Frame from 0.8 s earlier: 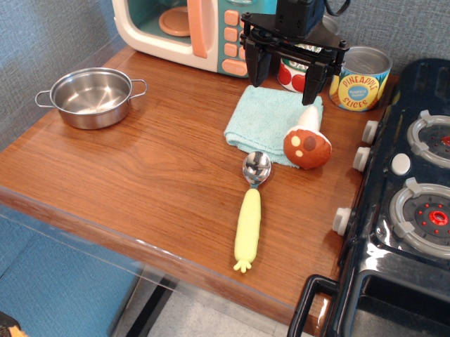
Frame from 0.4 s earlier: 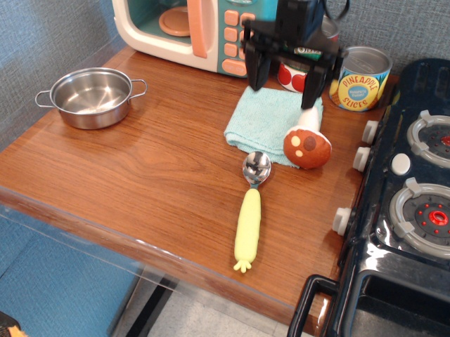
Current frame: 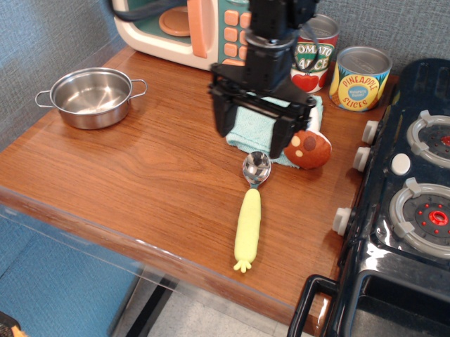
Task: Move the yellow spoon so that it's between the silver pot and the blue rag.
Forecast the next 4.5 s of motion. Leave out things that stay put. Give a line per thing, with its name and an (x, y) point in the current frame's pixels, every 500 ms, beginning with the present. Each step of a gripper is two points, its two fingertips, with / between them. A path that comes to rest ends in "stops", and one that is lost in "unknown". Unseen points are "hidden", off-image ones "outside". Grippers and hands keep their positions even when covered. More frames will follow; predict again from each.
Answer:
yellow-handled spoon: (250, 211) (250, 211) (250, 211) (261, 208) (244, 182) (218, 150) (192, 119) (180, 109) (176, 114) (174, 116)
black robot gripper: (224, 136)/(274, 158) (202, 200)/(259, 225) (219, 235)/(275, 253) (242, 247)/(278, 260) (222, 217)/(250, 228) (192, 179)/(217, 188) (161, 141)/(183, 147) (142, 124)/(169, 131) (131, 121)/(167, 131) (124, 104)/(169, 117)

